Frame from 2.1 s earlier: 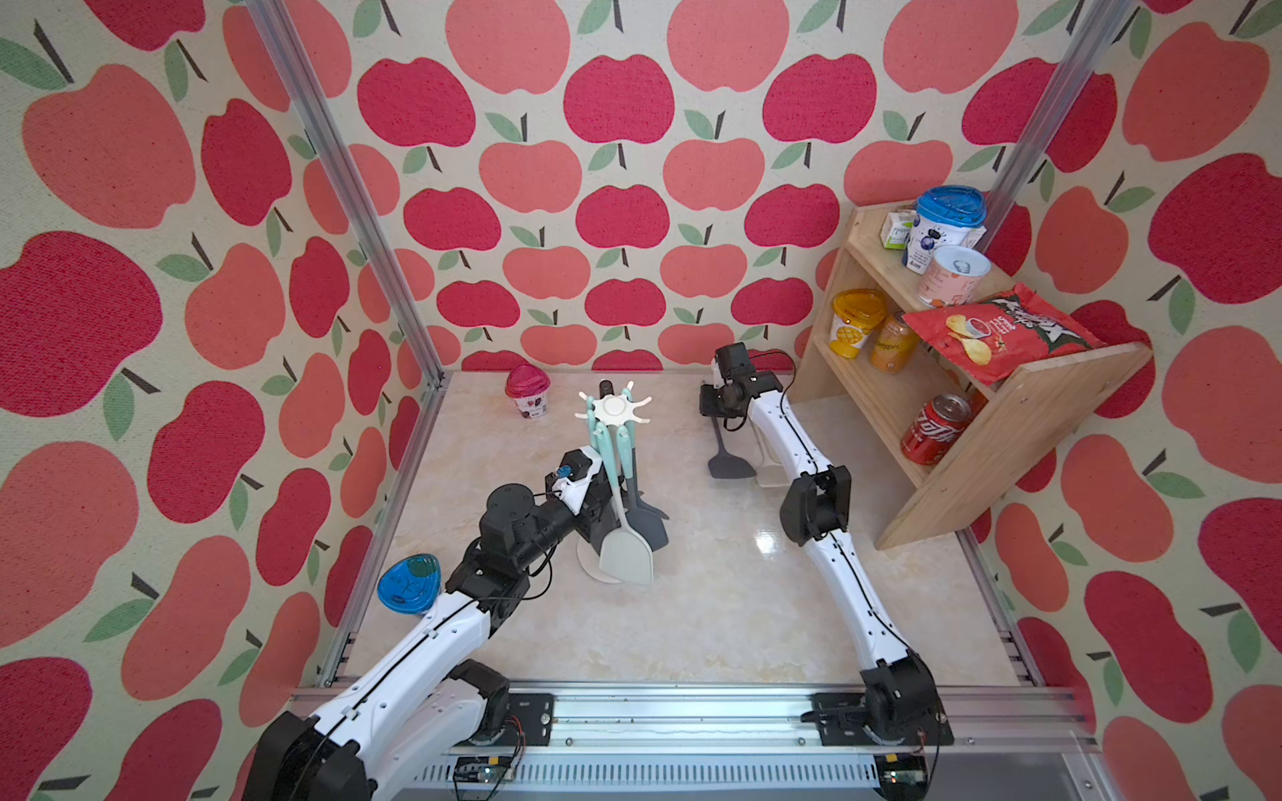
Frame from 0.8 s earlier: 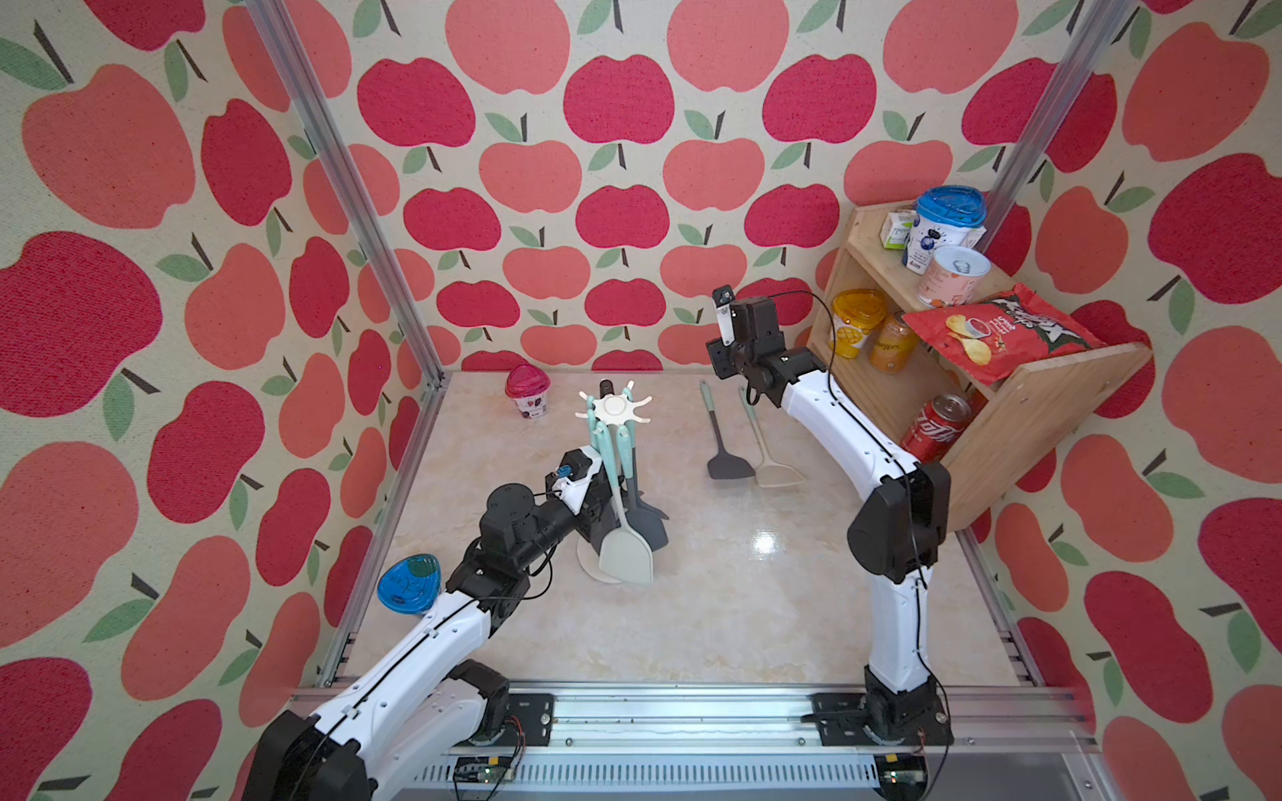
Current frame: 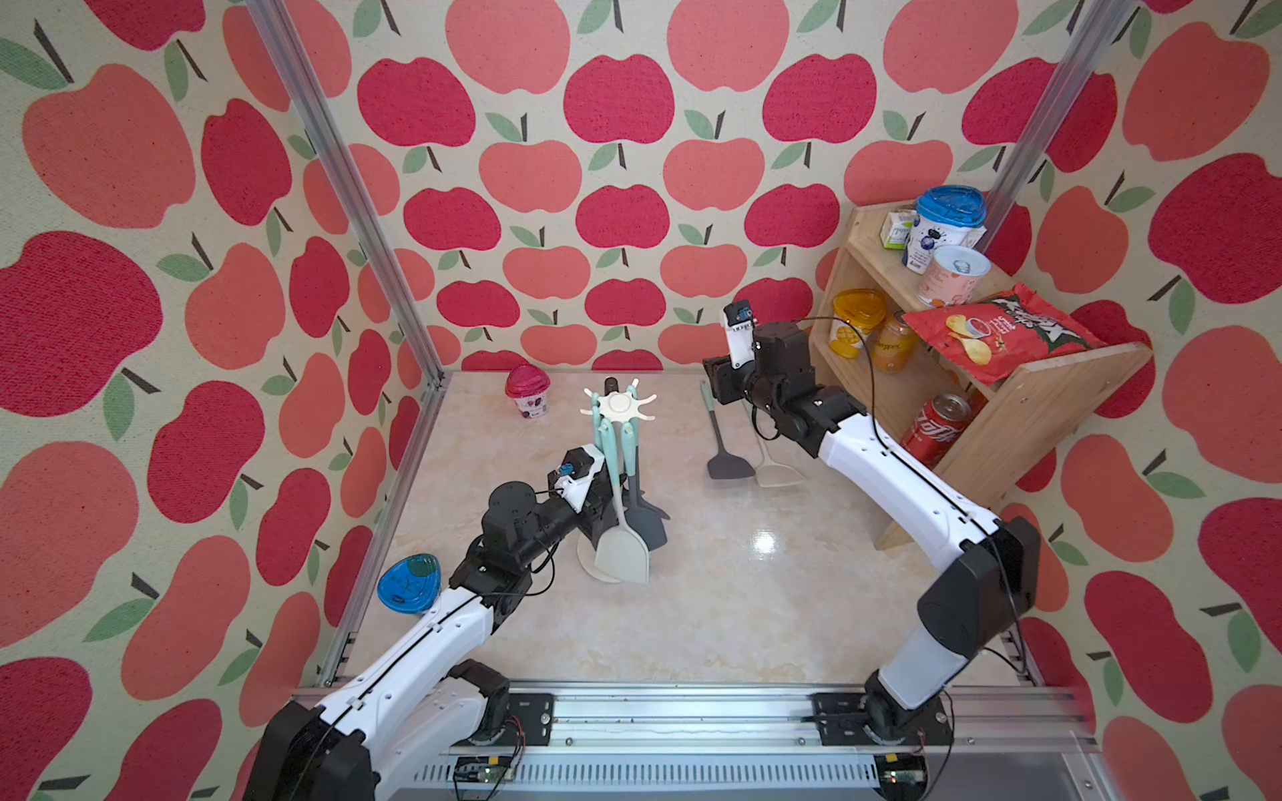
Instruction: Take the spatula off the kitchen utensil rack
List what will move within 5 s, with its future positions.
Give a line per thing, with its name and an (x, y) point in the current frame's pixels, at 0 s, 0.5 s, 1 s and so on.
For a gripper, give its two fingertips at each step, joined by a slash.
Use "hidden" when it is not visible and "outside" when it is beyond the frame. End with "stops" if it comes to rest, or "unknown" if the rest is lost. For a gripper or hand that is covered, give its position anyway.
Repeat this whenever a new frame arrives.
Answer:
robot's right gripper: (705, 362)/(733, 353) (711, 390)/(737, 379) (676, 444)/(698, 426) (651, 475)/(672, 450) (634, 484)/(654, 455) (623, 481)/(641, 457) (621, 477)/(637, 455) (622, 473)/(632, 459) (624, 469)/(628, 464) (626, 473)/(630, 467) (633, 479)/(637, 473)

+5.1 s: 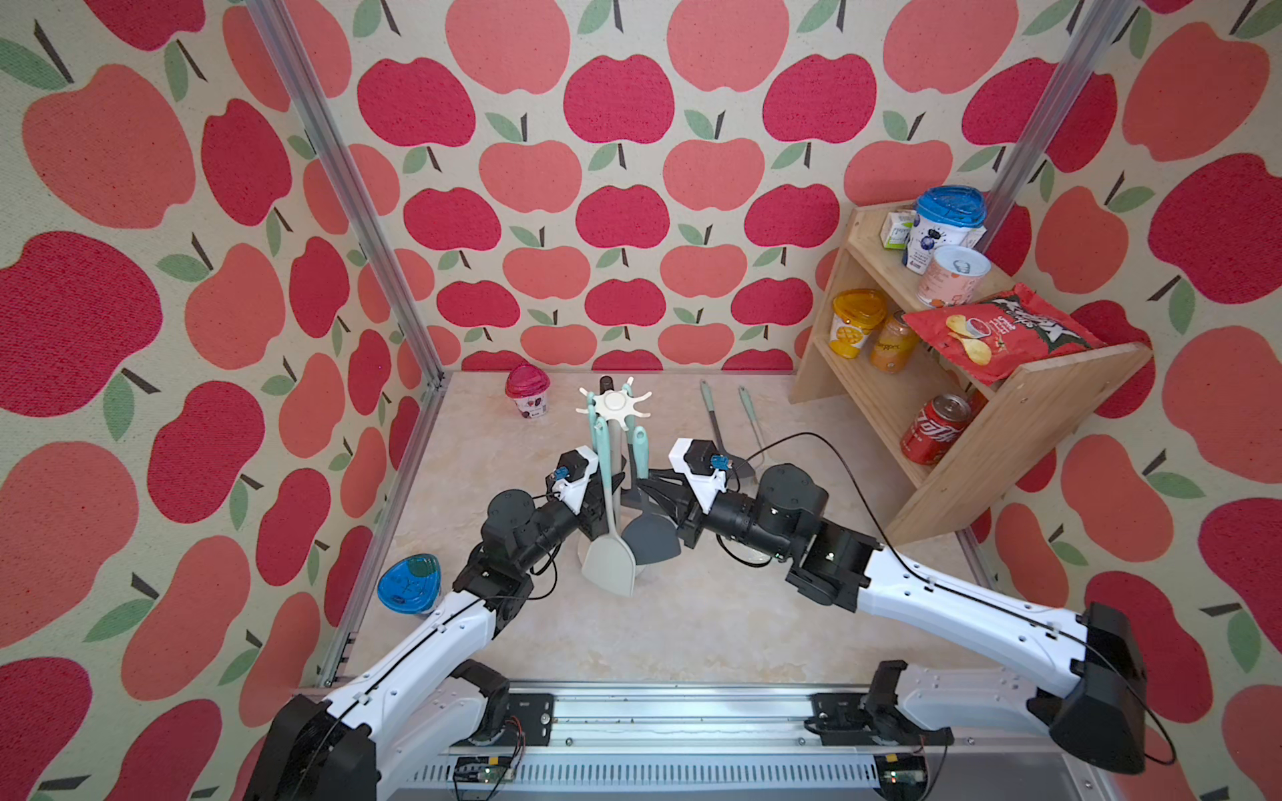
dark grey spatula with mint handle: (647, 517) (653, 527) (695, 480) (729, 445) (731, 415) (713, 403) (697, 400) (693, 409) (688, 416) (679, 422) (671, 430)
robot's right gripper: (637, 480)/(641, 474) (642, 489)/(646, 483) (710, 416)/(715, 412) (726, 391)/(732, 388) (726, 358)/(730, 356) (704, 348)/(708, 346) (683, 349)/(686, 348) (682, 355)/(686, 355) (679, 353)/(683, 353) (669, 371)/(672, 370) (663, 380)/(666, 380)

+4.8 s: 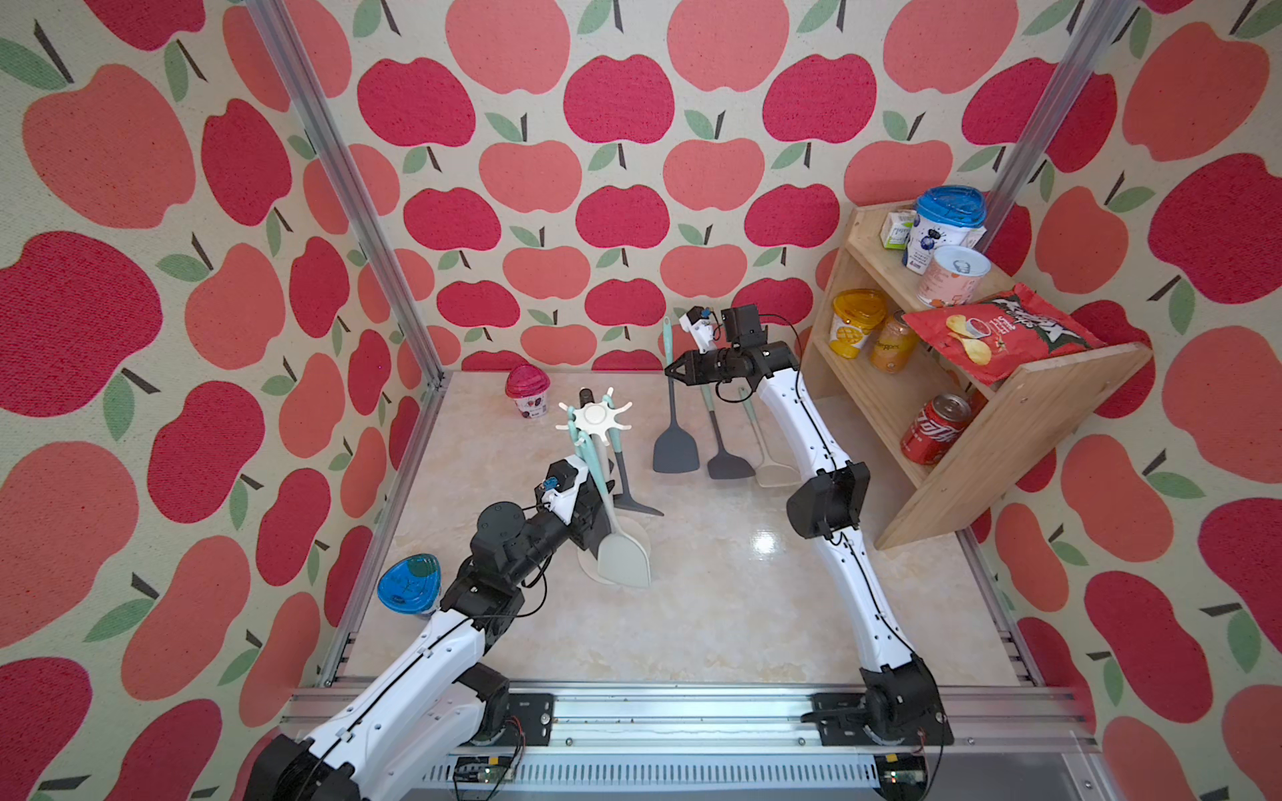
robot's right gripper: (666, 371)/(669, 371) (661, 389)/(664, 389) (659, 393)/(661, 393) (652, 396)/(657, 397) (647, 395)/(658, 396) (650, 345)/(663, 341) (658, 379)/(674, 374) (642, 365)/(658, 358) (668, 415)/(681, 402) (650, 472)/(658, 452) (636, 466)/(643, 449)

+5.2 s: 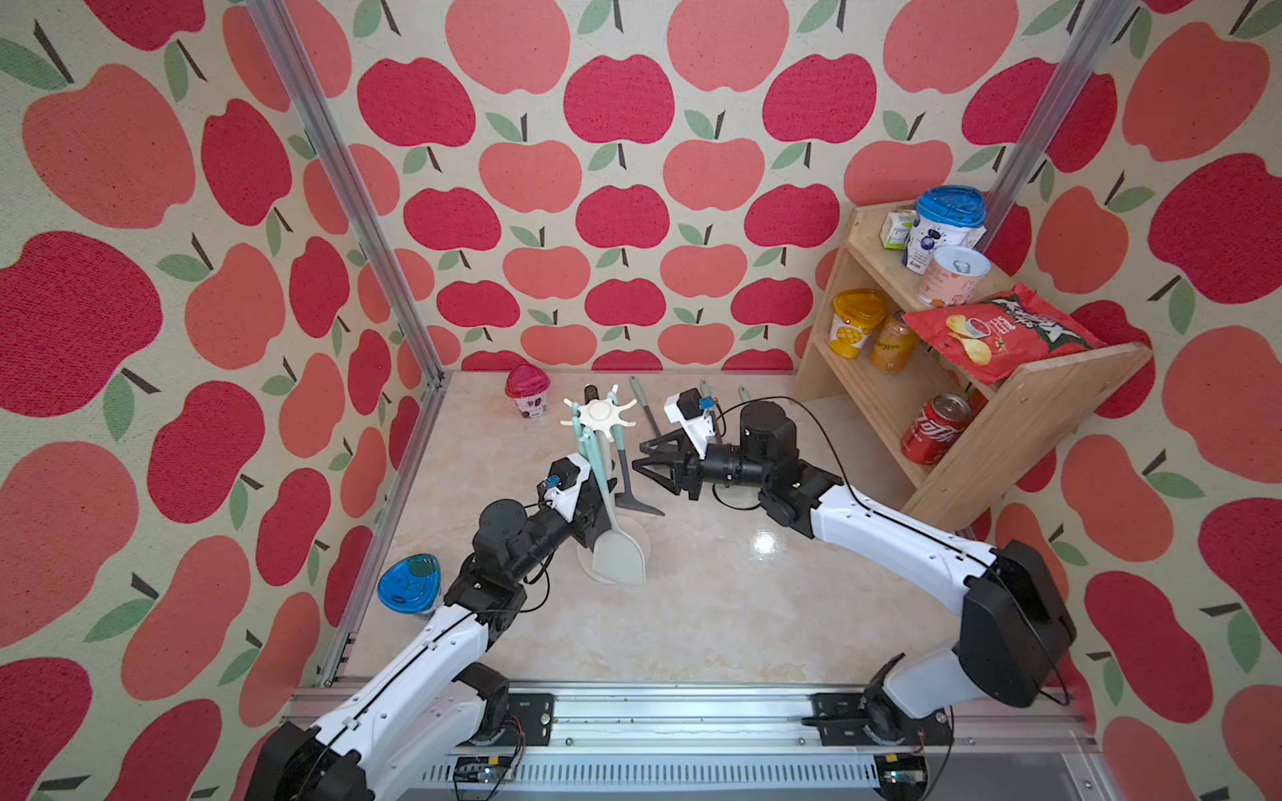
dark grey spatula with mint handle: (629, 485) (629, 485) (628, 483) (626, 482) (626, 478) (635, 455) (672, 438) (727, 457) (778, 492) (795, 533) (809, 566)
robot's right gripper: (633, 464)/(641, 448) (628, 460)/(634, 446) (623, 461)/(628, 449) (616, 463)/(619, 453) (613, 461)/(615, 456) (623, 448)/(625, 443) (660, 424)/(664, 420) (725, 433)/(730, 430) (768, 473)/(774, 472) (794, 499)/(801, 499) (802, 528)/(808, 528)

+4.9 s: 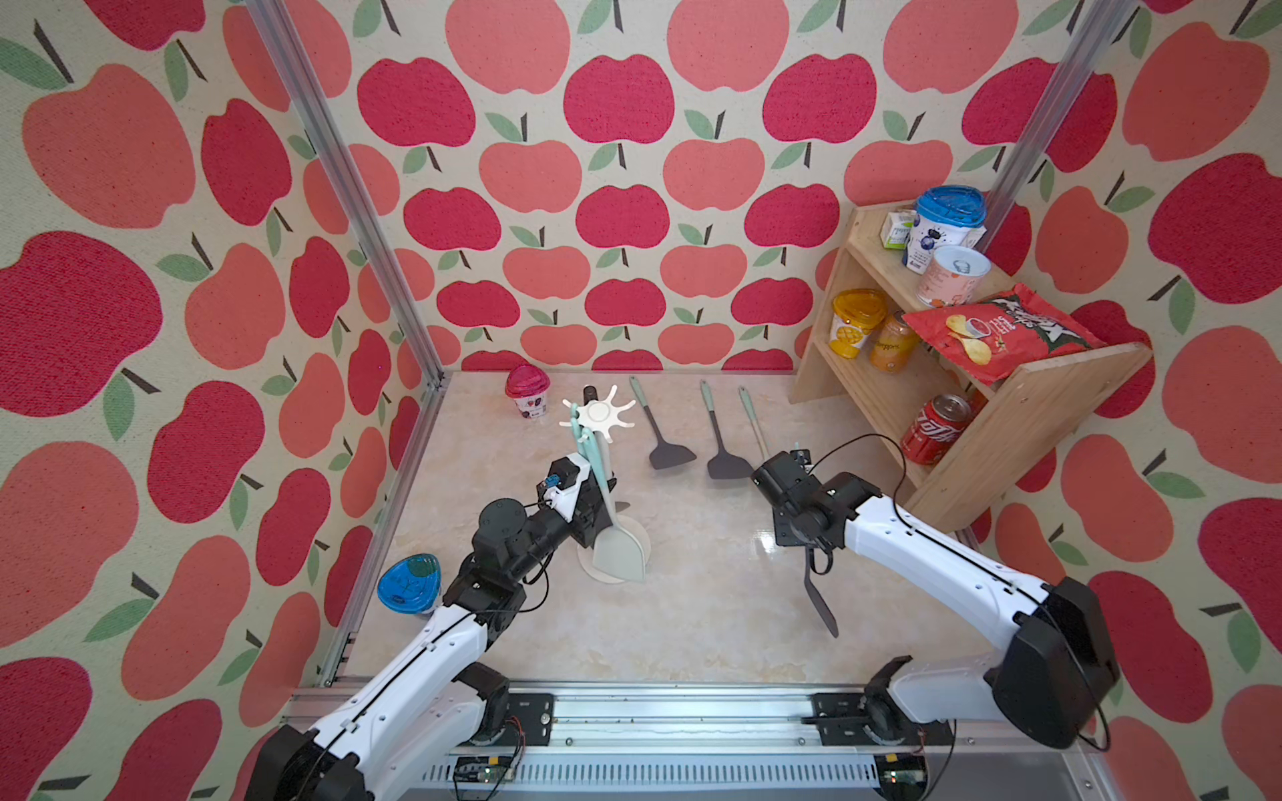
robot's right gripper: (803, 525)/(809, 525) (797, 535)/(803, 534) (785, 535)/(793, 534) (763, 477)/(793, 476) (737, 437)/(765, 431) (688, 468)/(709, 452) (645, 493)/(662, 468) (616, 506)/(630, 479) (596, 501)/(608, 475) (587, 497)/(595, 480) (591, 491)/(594, 485)

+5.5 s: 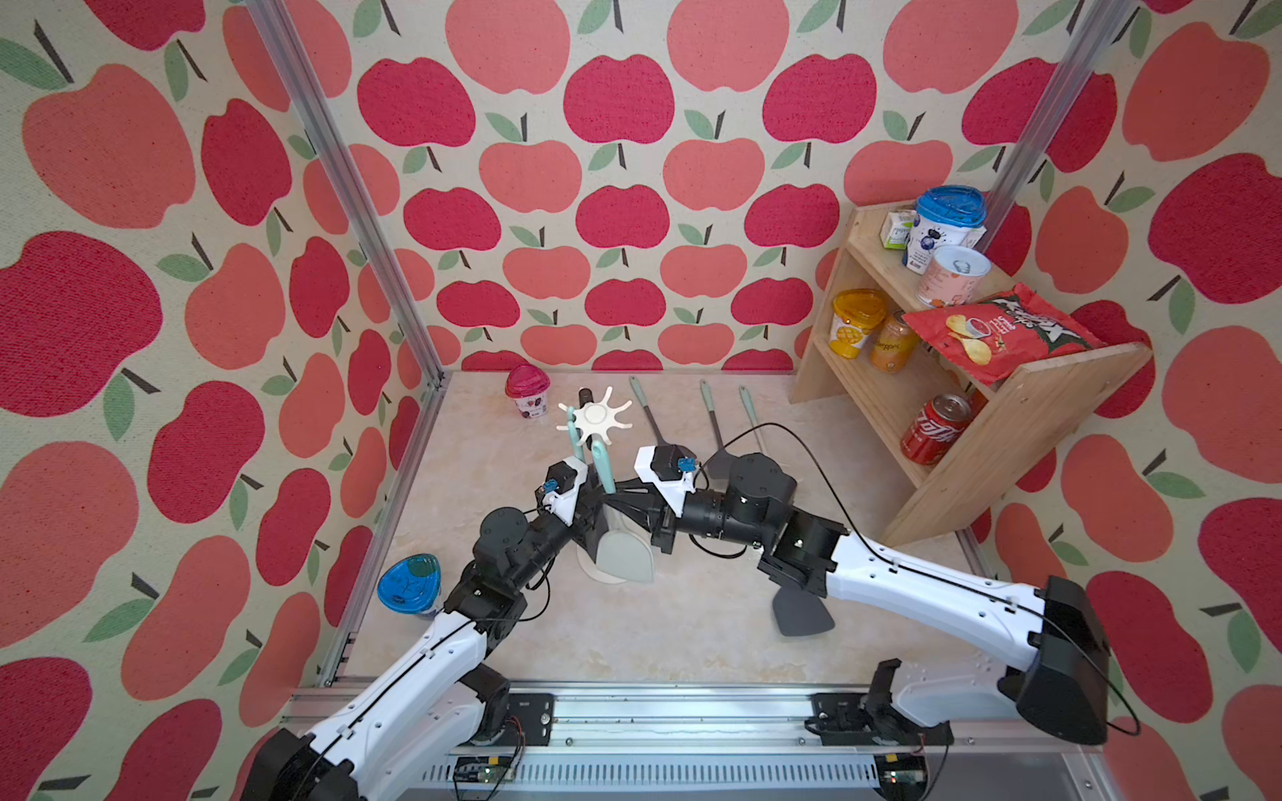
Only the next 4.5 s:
cream spatula with mint handle: (619, 533) (672, 504) (699, 478) (683, 447) (658, 432) (643, 419) (631, 412) (621, 411) (619, 416) (617, 431)
robot's right gripper: (601, 496)/(604, 489) (651, 476)/(654, 470) (704, 427)/(707, 424) (674, 396)/(676, 393) (648, 382)/(650, 380) (633, 367)/(635, 366) (619, 363)/(621, 362) (607, 356)/(609, 355) (608, 366)/(610, 365) (608, 384)/(610, 384)

